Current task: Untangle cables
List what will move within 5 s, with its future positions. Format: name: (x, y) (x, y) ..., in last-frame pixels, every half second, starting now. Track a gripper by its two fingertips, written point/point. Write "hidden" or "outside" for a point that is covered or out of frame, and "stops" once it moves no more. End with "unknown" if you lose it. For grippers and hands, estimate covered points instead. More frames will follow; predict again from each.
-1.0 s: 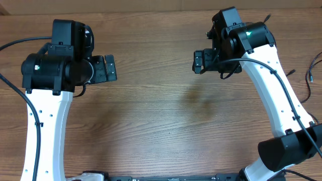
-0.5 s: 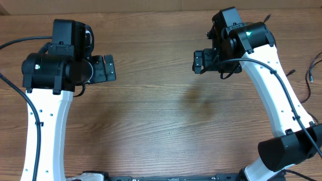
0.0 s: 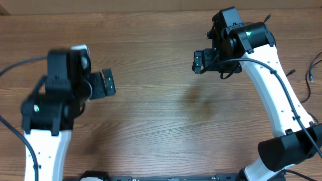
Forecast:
robot's left gripper: (80, 83)/(111, 78) (85, 100)/(113, 95) (88, 94)/(113, 94) (86, 96)/(111, 99) (88, 102)/(115, 102) (91, 107)/(117, 106) stops

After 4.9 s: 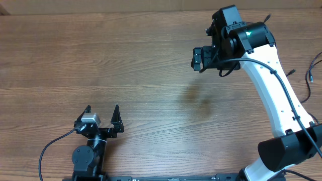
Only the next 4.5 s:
robot's right gripper: (193, 65)/(219, 64) (199, 66)/(226, 64) (203, 84)/(228, 79) (212, 98)/(235, 92) (219, 103)/(242, 98) (222, 104)/(246, 100) (221, 105)/(248, 98) (225, 104)/(252, 99) stops

